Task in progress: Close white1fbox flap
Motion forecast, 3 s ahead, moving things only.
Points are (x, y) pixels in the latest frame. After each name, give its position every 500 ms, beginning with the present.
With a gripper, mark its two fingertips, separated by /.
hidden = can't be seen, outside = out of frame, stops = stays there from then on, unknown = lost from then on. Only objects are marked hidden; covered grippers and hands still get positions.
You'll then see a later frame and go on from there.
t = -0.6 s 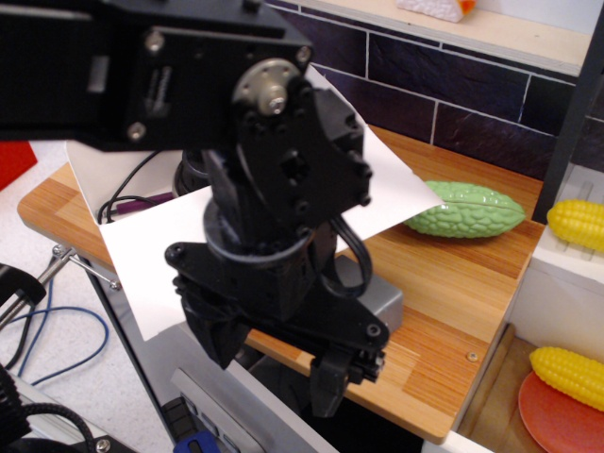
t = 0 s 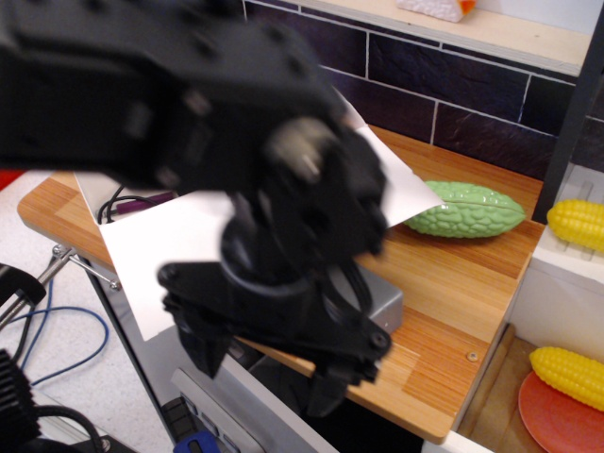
white mask box flap: (264, 219) (263, 202) (263, 184) (255, 160) (243, 132) (230, 104) (223, 87)
black robot gripper: (210, 376)/(317, 413) (207, 345)/(309, 366) (203, 315)/(301, 318) (182, 274)/(268, 282) (148, 225)/(218, 253) (115, 176)/(169, 224) (94, 147)/(140, 207)

